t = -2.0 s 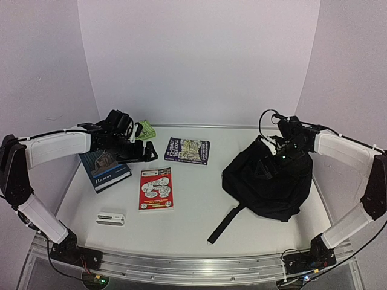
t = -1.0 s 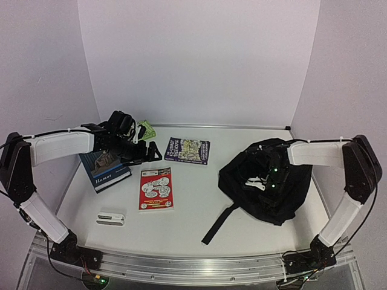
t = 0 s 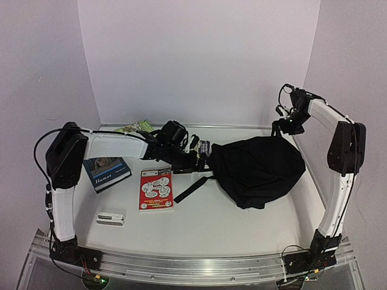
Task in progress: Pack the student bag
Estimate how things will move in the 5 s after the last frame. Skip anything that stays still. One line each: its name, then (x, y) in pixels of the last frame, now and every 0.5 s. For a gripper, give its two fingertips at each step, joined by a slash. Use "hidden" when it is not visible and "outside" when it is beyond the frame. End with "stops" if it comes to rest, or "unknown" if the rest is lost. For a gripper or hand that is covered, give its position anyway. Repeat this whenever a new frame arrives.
black backpack: (256, 171) (260, 176) (255, 176) (258, 159) (258, 159) (259, 161) (262, 164) (262, 164) (259, 170) (257, 172) (256, 174)
left gripper: (213, 170)/(212, 162) (231, 175)/(230, 168) (223, 159)/(223, 157) (219, 141)/(219, 138) (235, 171)/(235, 164) (235, 170)/(234, 166) (221, 146)/(221, 142) (231, 171)/(231, 164) (233, 176)/(232, 172) (228, 177)/(227, 174) (222, 178)/(221, 175)
right gripper: (273, 137)/(272, 134) (284, 158)/(283, 155) (294, 175)/(293, 172) (284, 170)/(282, 164) (279, 137)/(277, 134) (274, 155)/(272, 151) (268, 185)/(265, 181) (286, 159)/(283, 152) (286, 173)/(284, 168) (283, 179)/(281, 174) (278, 181)/(276, 176)

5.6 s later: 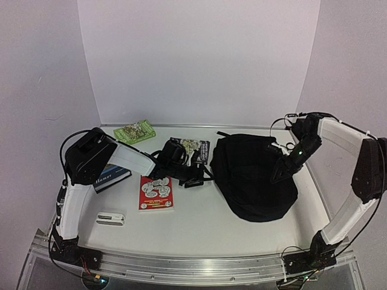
black backpack: (254, 176) (255, 176) (255, 176) (255, 176) (256, 176) (257, 175) (252, 173) (244, 170) (245, 170) (241, 169) (237, 170)
left gripper: (214, 179)/(213, 176) (214, 175)/(217, 168) (215, 174)/(220, 164) (216, 175)/(220, 164) (217, 174)/(220, 166) (218, 171)/(219, 167) (212, 169)/(211, 166) (204, 166)/(205, 160) (211, 176)/(215, 165) (209, 174)/(210, 170) (202, 168)/(203, 163)
right gripper: (273, 183)/(270, 179) (251, 180)/(247, 176) (237, 180)/(233, 176) (235, 183)/(232, 180) (237, 186)/(234, 183) (237, 186)/(234, 183) (238, 190)/(235, 187) (240, 197)/(237, 194) (228, 190)/(225, 189) (229, 196)/(226, 194) (233, 204)/(230, 202)

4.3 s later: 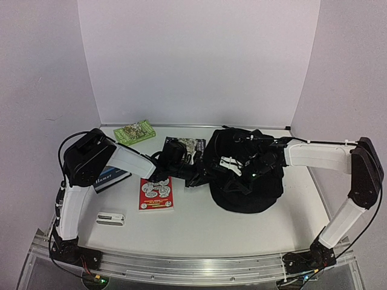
black backpack: (244, 170) (237, 169) (238, 173) (237, 172) (235, 170) (233, 168) (232, 167) (231, 169) stops
left gripper: (213, 179)/(214, 173) (203, 164)/(202, 162) (201, 174)/(204, 166) (202, 178)/(203, 174) (193, 175)/(193, 172) (188, 171)/(189, 166) (186, 169)/(190, 159) (198, 181)/(201, 174) (210, 193)/(211, 189) (220, 203)/(220, 201) (212, 194)/(211, 191)
right gripper: (226, 192)/(223, 190) (236, 205)/(233, 202) (226, 203)/(223, 200) (228, 204)/(226, 202) (243, 206)/(241, 203) (261, 202)/(258, 199) (264, 197)/(261, 194) (262, 198)/(259, 195) (259, 198)/(256, 195) (259, 197)/(256, 194) (260, 188)/(258, 185)

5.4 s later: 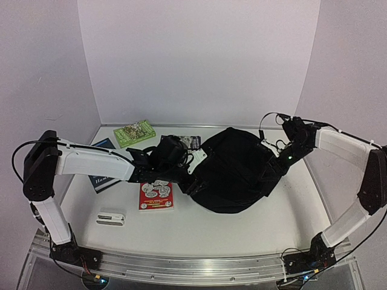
left gripper: (206, 186)/(204, 184) (207, 203)/(206, 201) (210, 214)/(209, 211) (210, 218)/(209, 215) (209, 220)/(207, 217) (209, 222)/(207, 219) (212, 221)/(210, 219) (212, 222)/(210, 220) (212, 221)/(210, 218) (209, 217)/(208, 215) (207, 215)/(205, 213)
right gripper: (261, 181)/(259, 178) (239, 186)/(236, 183) (226, 197)/(224, 194) (222, 202)/(219, 199) (220, 203)/(218, 200) (220, 199)/(218, 196) (229, 204)/(226, 201) (239, 211)/(236, 209) (240, 204)/(237, 201) (249, 180)/(246, 177) (266, 167)/(264, 164)

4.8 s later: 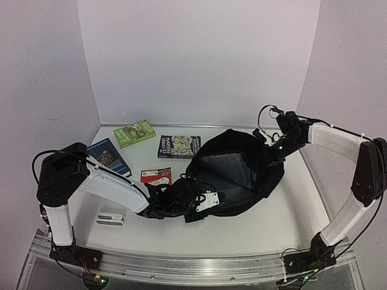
black backpack: (233, 173) (237, 174) (239, 174) (238, 172) (237, 171) (237, 171) (239, 172) (244, 175) stops
left gripper: (208, 215)/(206, 213) (206, 215)/(204, 213) (206, 210)/(205, 207) (205, 193)/(204, 191) (204, 184)/(203, 182) (202, 187)/(201, 185) (198, 195)/(197, 193) (198, 193)/(197, 190) (196, 182)/(195, 179) (194, 170)/(193, 167) (167, 167)/(167, 164)
right gripper: (255, 166)/(253, 163) (274, 169)/(272, 166) (272, 161)/(271, 158) (252, 153)/(249, 149) (227, 173)/(224, 169) (226, 175)/(224, 172) (251, 159)/(249, 156) (265, 170)/(263, 167) (261, 161)/(259, 158) (257, 152)/(256, 149) (251, 163)/(248, 160)

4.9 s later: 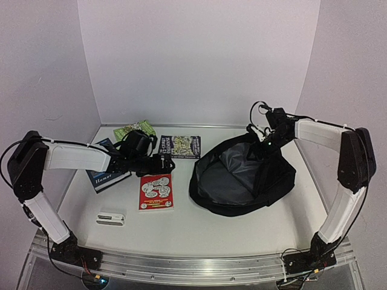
blue Humor hardcover book: (105, 165) (105, 165) (105, 165) (104, 165) (103, 165) (102, 166) (102, 166) (102, 166) (105, 164) (117, 162) (130, 162)
left gripper: (175, 167)/(175, 164) (132, 168)/(135, 163) (106, 180)/(118, 171) (115, 171)/(124, 165) (116, 171)/(119, 163) (117, 170)/(119, 161) (103, 170)/(123, 160) (83, 177)/(109, 163) (82, 183)/(104, 164) (98, 181)/(118, 167) (110, 182)/(132, 170)
right gripper: (249, 160)/(247, 157) (257, 177)/(253, 173) (250, 152)/(246, 149) (243, 151)/(239, 149) (242, 152)/(238, 150) (240, 152)/(236, 150) (228, 154)/(224, 151) (209, 158)/(205, 156) (198, 159)/(194, 157) (186, 157)/(181, 155) (172, 158)/(168, 156)

